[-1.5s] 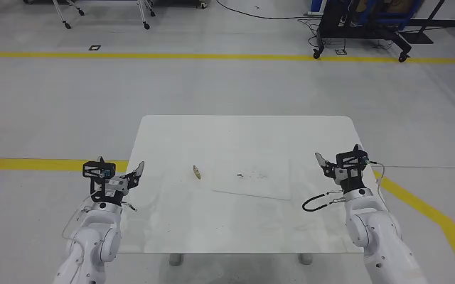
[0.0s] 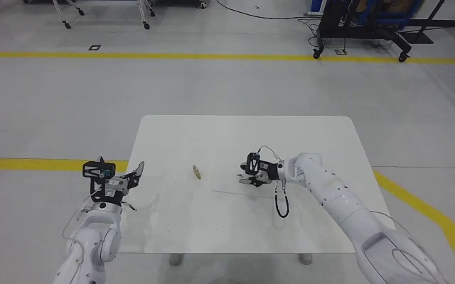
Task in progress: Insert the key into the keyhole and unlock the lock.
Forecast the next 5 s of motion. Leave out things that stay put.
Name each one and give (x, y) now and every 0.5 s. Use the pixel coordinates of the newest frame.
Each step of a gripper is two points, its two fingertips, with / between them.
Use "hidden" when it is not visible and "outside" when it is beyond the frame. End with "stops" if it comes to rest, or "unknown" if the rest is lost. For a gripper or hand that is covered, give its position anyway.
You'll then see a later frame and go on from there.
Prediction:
translucent plastic sheet: (252, 172) (253, 176) (253, 180) (255, 182) (257, 184) (258, 186) (257, 185) stops
robot's left gripper: (103, 159)/(148, 164) (103, 159)/(148, 164) (103, 159)/(148, 164) (103, 159)/(148, 164) (103, 159)/(148, 164) (103, 159)/(148, 164) (103, 159)/(148, 164) (146, 157)/(185, 181) (188, 173)/(213, 209) (200, 178)/(219, 213) (208, 184)/(224, 219)
robot's right gripper: (240, 184)/(242, 167) (237, 178)/(238, 173) (236, 171)/(236, 171) (239, 174)/(239, 174) (239, 181)/(239, 180) (244, 191)/(244, 191) (244, 195)/(244, 195) stops

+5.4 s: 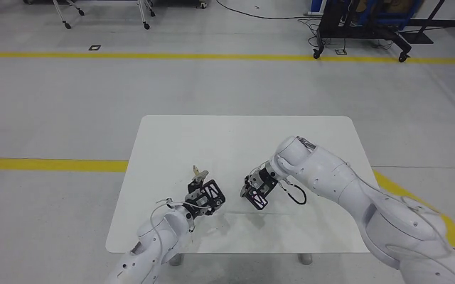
small silver key: hidden hidden hidden hidden (247, 176) (245, 167) (240, 159) (237, 153) (234, 157) (230, 160) (230, 161)
robot's left gripper: (204, 171)/(225, 206) (208, 175)/(226, 207) (208, 177)/(226, 210) (208, 172)/(227, 204) (190, 155)/(223, 186) (185, 154)/(218, 180) (190, 155)/(208, 169) (210, 162)/(197, 159) (222, 162)/(222, 164) (226, 163)/(227, 165) (226, 162)/(227, 164)
robot's right gripper: (243, 197)/(242, 196) (243, 197)/(242, 196) (240, 194)/(240, 194) (242, 193)/(242, 192) (249, 173)/(249, 172) (243, 164)/(243, 164) (240, 160)/(240, 160) (238, 150)/(238, 150) (232, 152)/(232, 152) (230, 155)/(230, 155) (230, 157)/(230, 157)

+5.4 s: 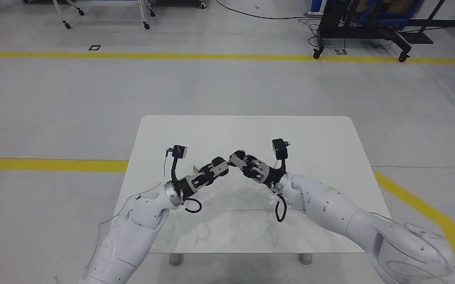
small silver key: (230, 161) (229, 158) (231, 158) (229, 160) (226, 162) (225, 161) (225, 159) (224, 159) (227, 167) (232, 177) (237, 173)
robot's left gripper: (227, 163)/(227, 164) (223, 156)/(218, 153) (220, 158)/(217, 156) (226, 160)/(226, 160) (227, 160)/(227, 161) (225, 160)/(225, 160) (223, 158)/(223, 158) (217, 156)/(217, 156) (225, 169)/(226, 170) (229, 176)/(230, 176) (223, 167)/(226, 171)
robot's right gripper: (230, 157)/(230, 156) (231, 157)/(231, 157) (232, 157)/(232, 157) (228, 161)/(228, 160) (227, 160)/(227, 160) (227, 160)/(227, 160) (227, 161)/(228, 154) (234, 166)/(234, 149) (236, 178)/(234, 164) (233, 179)/(232, 176) (236, 174)/(236, 174)

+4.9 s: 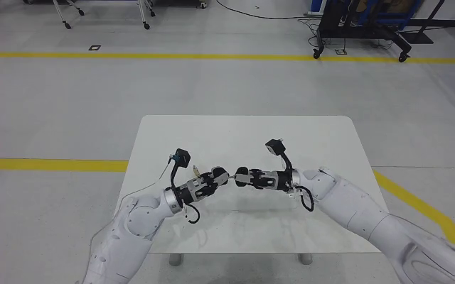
small silver key: (233, 177) (251, 159) (255, 158) (255, 158) (255, 158) (255, 158) (255, 154) (254, 152) (250, 154) (240, 160) (236, 160)
brass padlock: (197, 173) hidden (197, 173) (197, 172) (198, 171) (202, 166) (205, 162) (208, 162) (211, 161) (213, 161) (215, 165)
robot's left gripper: (228, 174)/(229, 174) (195, 159)/(214, 174) (181, 166)/(213, 180) (197, 168)/(207, 172) (200, 168)/(201, 168) (204, 157)/(205, 158) (203, 159)/(203, 159) (209, 156)/(209, 156) (213, 158)/(213, 158) (215, 157)/(215, 157) (218, 163)/(218, 163)
robot's right gripper: (234, 177)/(234, 177) (255, 158)/(255, 158) (257, 158)/(257, 158) (257, 158)/(257, 158) (257, 158)/(257, 158) (257, 158)/(257, 158) (254, 156)/(254, 156) (260, 149)/(260, 149) (248, 155)/(249, 155) (242, 161)/(243, 161) (235, 159)/(235, 158)

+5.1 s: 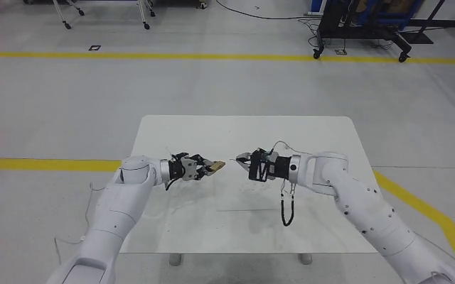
small silver key: (235, 160) (234, 166) (233, 173) (232, 174) (231, 174) (232, 175) (232, 174) (232, 174) stops
brass padlock: (215, 166) (218, 169) (221, 172) (221, 171) (221, 171) (222, 171) (223, 170) stops
robot's left gripper: (218, 164)/(218, 163) (222, 171)/(222, 171) (223, 171)/(223, 171) (224, 170)/(224, 170) (225, 168)/(225, 168) stops
robot's right gripper: (235, 162)/(235, 161) (234, 172)/(234, 172) (234, 176)/(234, 175) (232, 175)/(232, 174) (233, 175)/(233, 175) (234, 175)/(234, 174) (234, 173)/(234, 173) (235, 173)/(235, 173) (235, 171)/(235, 171) (238, 169)/(238, 169) (238, 169)/(238, 169)

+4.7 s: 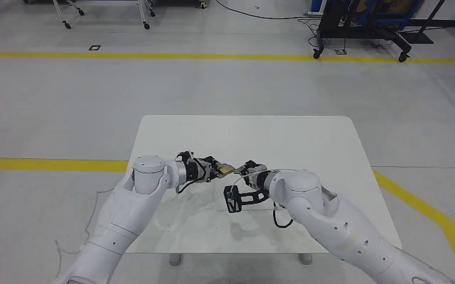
brass padlock: (225, 169) (225, 168) (225, 168) (224, 166) (223, 158) (223, 150) (224, 154) (225, 159) (226, 163) (223, 158) (222, 157)
robot's left gripper: (228, 166)/(228, 165) (227, 165)/(227, 165) (228, 164)/(228, 164) (228, 165)/(228, 165) (227, 163)/(227, 162) (222, 147)/(222, 147) (226, 153)/(226, 153) (228, 158)/(228, 158) (230, 158)/(230, 158) (229, 152)/(229, 151) (230, 152)/(230, 151)

